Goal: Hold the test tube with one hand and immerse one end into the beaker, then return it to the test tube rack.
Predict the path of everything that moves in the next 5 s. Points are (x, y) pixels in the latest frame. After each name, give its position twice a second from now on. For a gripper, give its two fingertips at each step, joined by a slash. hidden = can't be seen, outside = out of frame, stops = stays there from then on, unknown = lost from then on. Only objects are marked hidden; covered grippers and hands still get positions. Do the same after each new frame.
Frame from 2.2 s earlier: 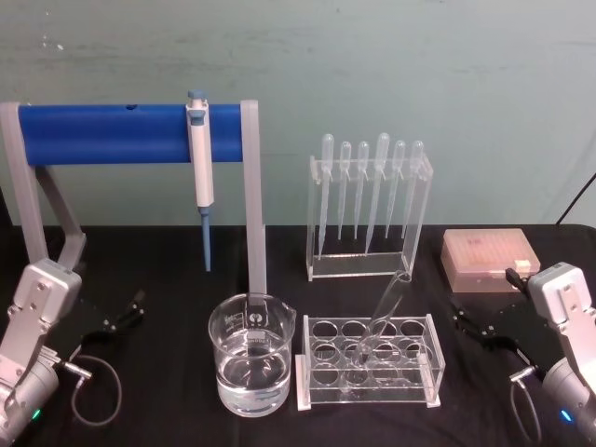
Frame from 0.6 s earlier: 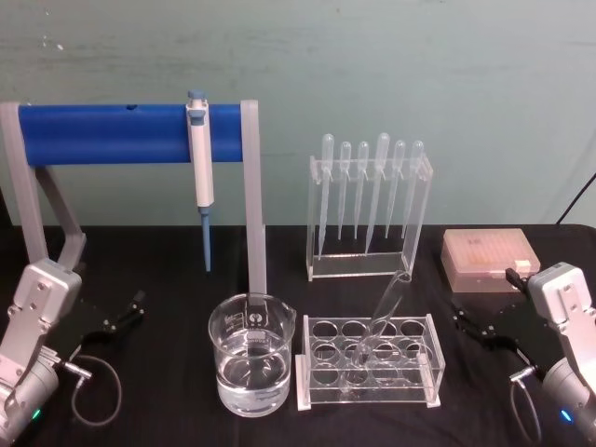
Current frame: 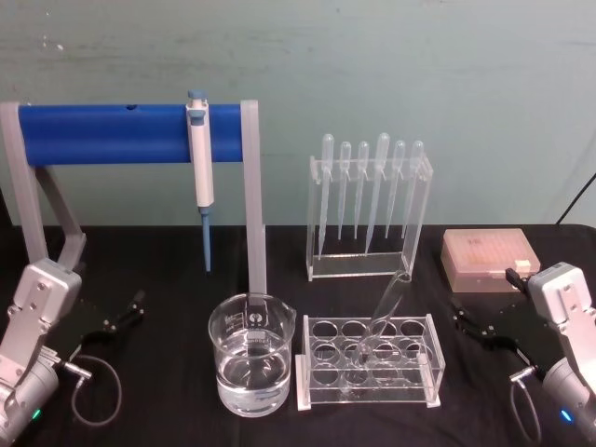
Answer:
robot's right gripper: (456, 304)/(507, 276) (456, 304)/(507, 276) (456, 304)/(507, 276) (456, 304)/(507, 276) (467, 305)/(520, 276) (463, 342)/(518, 312) (392, 347)/(442, 317) (362, 301)/(412, 287) (365, 292)/(401, 285) (374, 291)/(387, 289) (371, 284)/(383, 280)

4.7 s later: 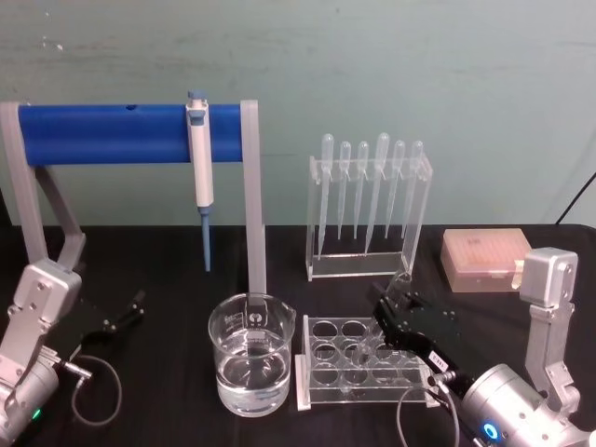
glass test tube: (380, 319) (372, 310) (369, 282) (371, 260) (372, 258) (372, 258) (356, 251) (307, 237) (273, 245) (260, 268) (247, 291)
robot's right gripper: (375, 291)/(386, 289) (365, 273)/(377, 267) (347, 242)/(359, 233) (358, 220)/(369, 210) (358, 219)/(369, 209) (358, 218)/(370, 209) (351, 212)/(362, 203) (287, 193)/(299, 183) (233, 201)/(245, 191) (228, 228)/(240, 218) (226, 259)/(238, 248)

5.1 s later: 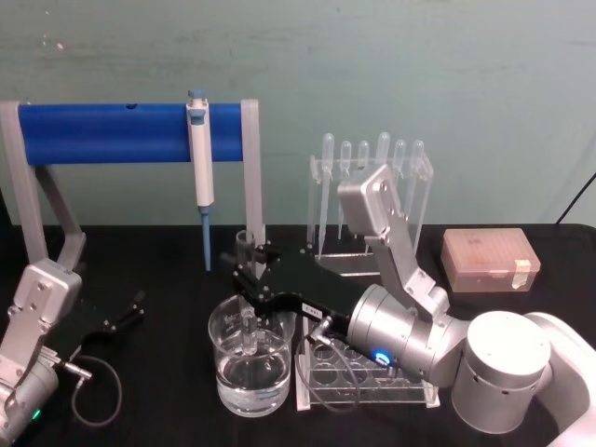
glass test tube: (247, 295) (248, 315) (251, 326) stops
robot's right gripper: (227, 262)/(238, 252) (227, 284)/(238, 274) (232, 296)/(242, 286) stops

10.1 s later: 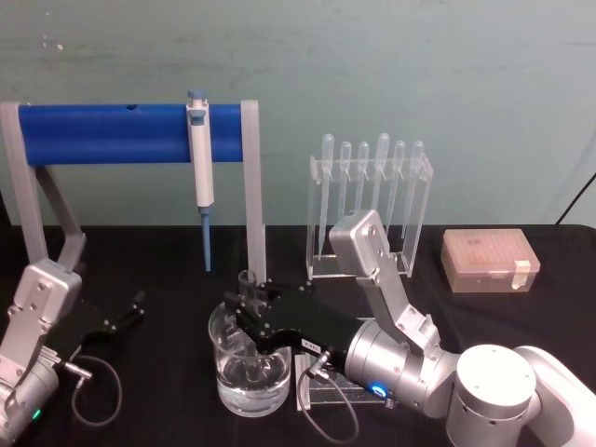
glass test tube: (250, 329) (250, 329) (250, 329) (250, 329) (250, 329) (250, 329) (250, 329) (250, 329) (253, 318) (260, 287) (272, 248)
robot's right gripper: (231, 299)/(241, 289) (231, 299)/(241, 289) (231, 299)/(241, 289) (231, 299)/(241, 289) (231, 299)/(241, 289) (231, 299)/(241, 289) (231, 299)/(241, 289) (231, 299)/(241, 289) (231, 296)/(242, 286) (241, 250)/(252, 240) (249, 206)/(261, 195)

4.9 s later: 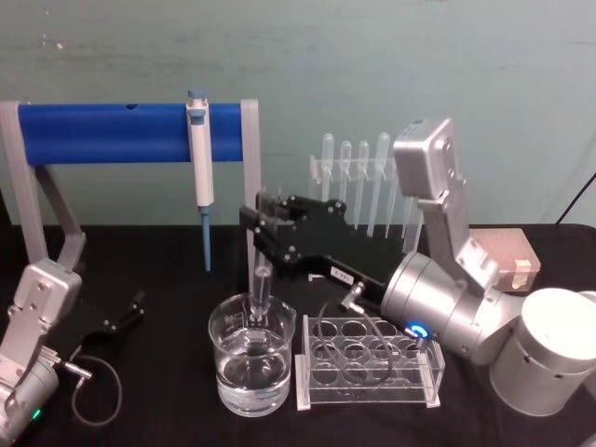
glass test tube: (264, 255) (303, 221) (359, 250) (363, 269) (366, 289) (366, 302) (363, 311) (362, 313) (362, 313) (365, 319) (367, 326)
robot's right gripper: (246, 213)/(258, 203) (293, 179)/(306, 168) (348, 214)/(360, 204) (354, 247)/(366, 238) (354, 260)/(366, 251) (350, 266)/(362, 257) (348, 278)/(360, 269) (348, 280)/(359, 271) (348, 280)/(359, 271) (352, 287)/(364, 278) (353, 297)/(364, 288)

